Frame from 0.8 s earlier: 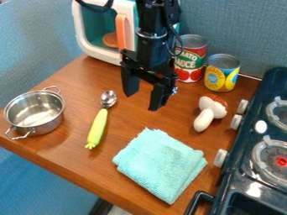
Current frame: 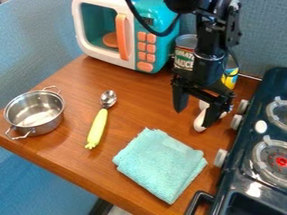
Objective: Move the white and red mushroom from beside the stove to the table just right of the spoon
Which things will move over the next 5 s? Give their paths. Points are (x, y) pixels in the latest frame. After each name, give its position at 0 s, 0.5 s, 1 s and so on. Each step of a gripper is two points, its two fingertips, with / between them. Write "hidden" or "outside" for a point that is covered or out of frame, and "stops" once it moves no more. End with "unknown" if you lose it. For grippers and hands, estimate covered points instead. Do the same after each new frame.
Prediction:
white and red mushroom: (211, 112) (211, 112) (211, 112) (212, 113) (212, 116) (202, 107) (167, 88) (138, 81) (126, 84) (130, 88) (133, 93)
black robot gripper: (179, 112)/(206, 127) (185, 112)/(212, 126) (189, 113)/(217, 127) (193, 121)/(220, 135) (198, 130)/(215, 137) (191, 122)/(203, 125) (157, 102)/(168, 105) (128, 94)/(140, 97) (118, 97)/(129, 100) (120, 101)/(135, 104) (113, 108)/(139, 114)

